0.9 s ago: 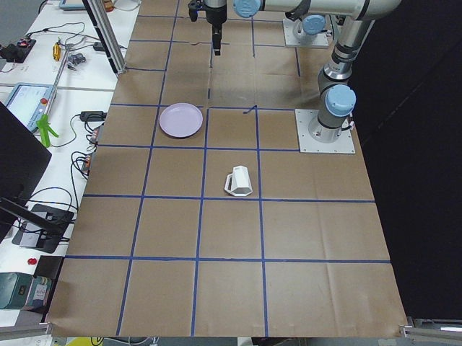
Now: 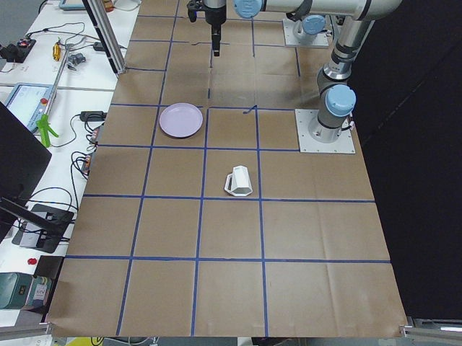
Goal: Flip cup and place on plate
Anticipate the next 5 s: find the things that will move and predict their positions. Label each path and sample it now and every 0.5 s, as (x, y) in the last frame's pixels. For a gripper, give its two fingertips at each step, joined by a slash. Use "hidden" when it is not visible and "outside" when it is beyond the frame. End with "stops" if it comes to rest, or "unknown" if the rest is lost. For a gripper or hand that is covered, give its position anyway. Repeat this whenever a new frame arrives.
white faceted mug: (240, 181) (240, 181) (240, 181) (240, 181) (240, 181) (240, 181) (240, 181) (240, 181) (240, 181) (238, 174) (235, 158)
black robot gripper: (217, 56)/(217, 52) (222, 93)/(222, 88) (227, 130)/(228, 124) (236, 160)/(236, 154) (246, 191)/(246, 184) (250, 202)/(250, 193) (248, 195)/(248, 184) (245, 187)/(245, 176) (244, 182)/(244, 175) (243, 172)/(243, 169) (240, 155)/(240, 151)

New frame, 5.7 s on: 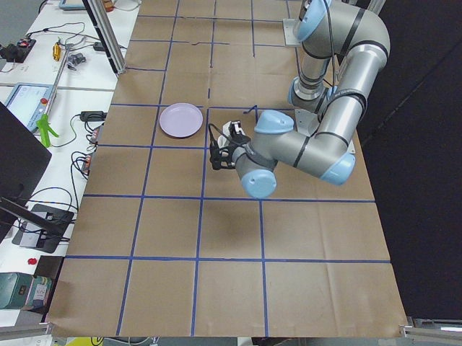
white faceted mug: (231, 136) (207, 107) (183, 78) (178, 89) (174, 102) (171, 112) stops
black robot gripper: (236, 131)/(236, 128) (211, 102)/(210, 99) (186, 72)/(185, 70) (181, 83)/(180, 81) (178, 97)/(177, 94) (176, 106)/(175, 104) (178, 99)/(176, 95) (182, 91)/(179, 86) (196, 78)/(194, 73) (209, 66)/(208, 61) (222, 53)/(222, 49)

